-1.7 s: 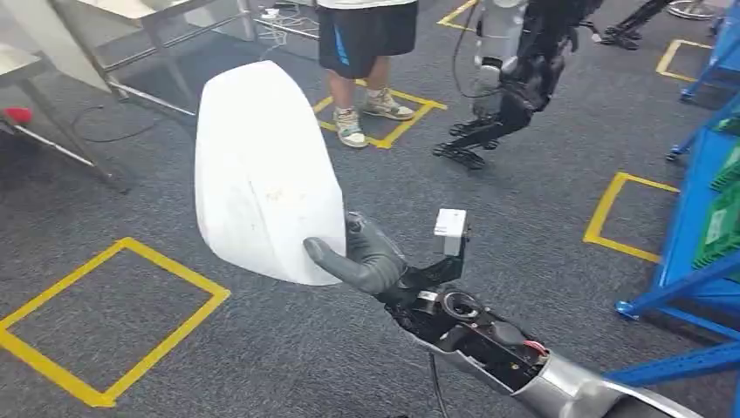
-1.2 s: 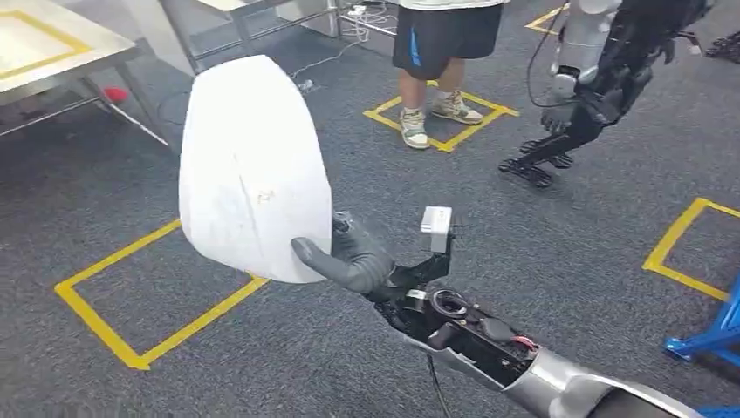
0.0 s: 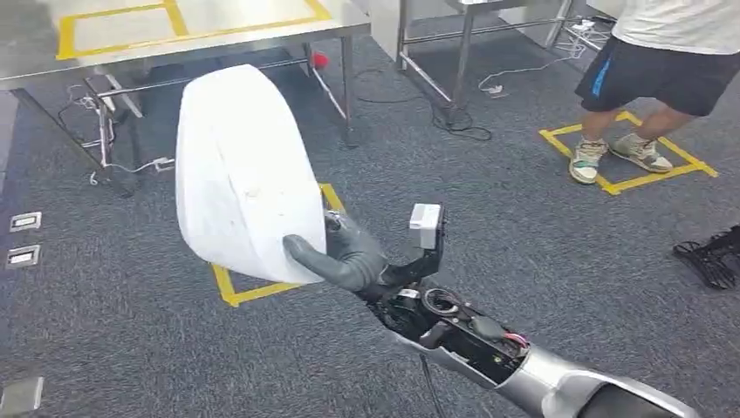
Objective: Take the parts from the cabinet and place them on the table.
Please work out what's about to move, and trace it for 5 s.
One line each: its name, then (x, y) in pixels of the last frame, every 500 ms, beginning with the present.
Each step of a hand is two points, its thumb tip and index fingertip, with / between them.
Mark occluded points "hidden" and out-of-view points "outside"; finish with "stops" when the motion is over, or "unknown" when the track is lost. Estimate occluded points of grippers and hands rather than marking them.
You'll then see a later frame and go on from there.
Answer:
white curved plastic shell: (247, 178) (260, 181) (239, 187) (247, 188) (240, 193) (236, 197) (231, 200) stops
right robot hand: (286, 239)/(290, 214) (297, 242)/(302, 215) (279, 248)/(284, 219) (287, 251)/(294, 221) (281, 255)/(287, 225) (277, 258)/(283, 228) (274, 261)/(280, 230) stops

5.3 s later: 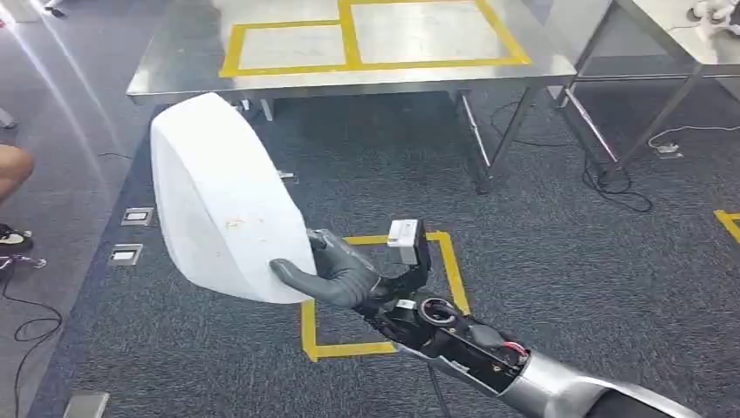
white curved plastic shell: (228, 202) (219, 207) (224, 205) (229, 204) (230, 200) (231, 201) (233, 201) (236, 200) (240, 198) (246, 200) (271, 199)
right robot hand: (272, 263)/(279, 232) (264, 268)/(271, 236) (267, 265)/(274, 233) (271, 263)/(278, 231) (271, 260)/(279, 230) (271, 260)/(279, 230) (272, 261)/(281, 230) (275, 260)/(283, 229) (278, 259)/(286, 229) (283, 259)/(291, 229) (301, 253)/(310, 224)

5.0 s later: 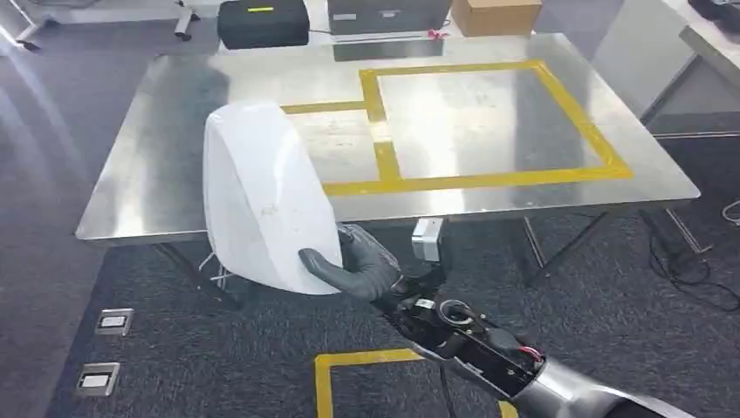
white curved plastic shell: (271, 199) (252, 194) (250, 196) (252, 198) (269, 202) (253, 206) (173, 181) (110, 196) (111, 202) (219, 190) (308, 175)
right robot hand: (301, 253)/(310, 224) (286, 251)/(294, 222) (283, 251)/(292, 222) (283, 252)/(293, 223) (294, 253)/(305, 225) (279, 255)/(289, 226) (227, 227)/(228, 192) (175, 237)/(163, 208) (178, 236)/(157, 216) (269, 215)/(250, 203) (341, 194)/(327, 183)

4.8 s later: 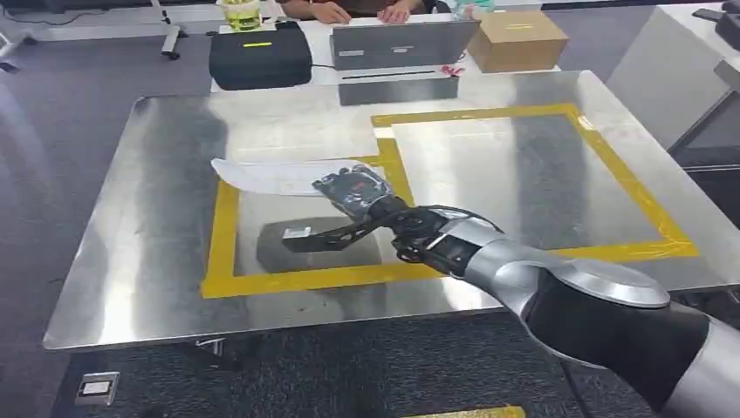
white curved plastic shell: (294, 178) (330, 170) (329, 176) (329, 179) (329, 189) (332, 196) (340, 200) (346, 200) (346, 194) stops
right robot hand: (328, 196)/(313, 186) (361, 191)/(348, 179) (361, 195)/(348, 184) (362, 198)/(349, 187) (357, 206)/(341, 181) (354, 212)/(337, 176) (346, 190)/(345, 146) (322, 140)/(342, 69) (295, 151)/(328, 39) (309, 224)/(373, 79) (335, 254)/(416, 103)

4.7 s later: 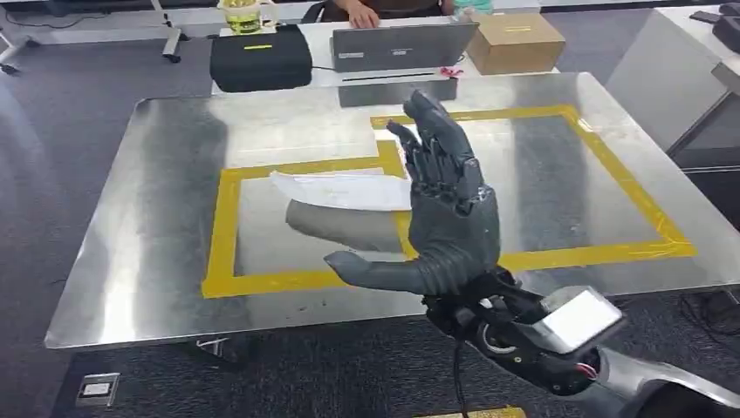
white curved plastic shell: (346, 191) (353, 193) (360, 195) (353, 197) (334, 197) (337, 194) (333, 186) (326, 176) (327, 165) (340, 155) (322, 139)
right robot hand: (326, 257)/(407, 102) (341, 252)/(422, 104) (355, 246)/(438, 106) (368, 238)/(450, 107) (354, 237)/(432, 106) (364, 236)/(443, 108) (368, 236)/(448, 109) (369, 236)/(449, 110) (373, 236)/(454, 111) (382, 236)/(463, 113) (364, 228)/(432, 115)

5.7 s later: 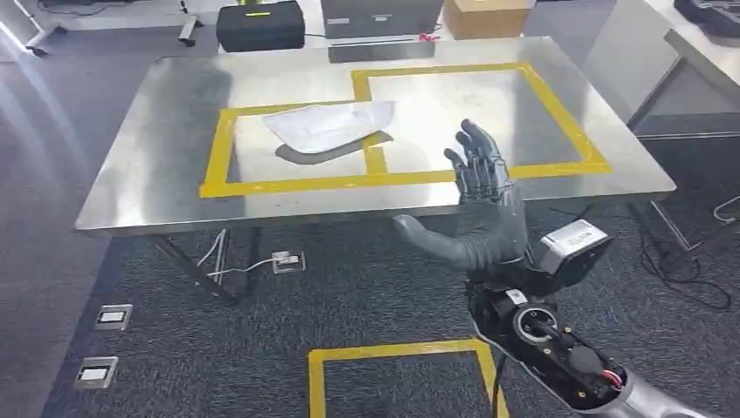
white curved plastic shell: (327, 126) (314, 113) (326, 99) (319, 90) (318, 80) (319, 69) (317, 61) (299, 52) (318, 46) (296, 38) (320, 35)
right robot hand: (394, 218)/(458, 134) (386, 231)/(430, 178) (506, 364)/(538, 322) (508, 380)/(523, 348) (512, 392)/(520, 359) (517, 399)/(525, 361) (521, 400)/(529, 358) (516, 386)/(524, 347) (523, 382)/(533, 342) (518, 375)/(527, 335) (526, 379)/(536, 339)

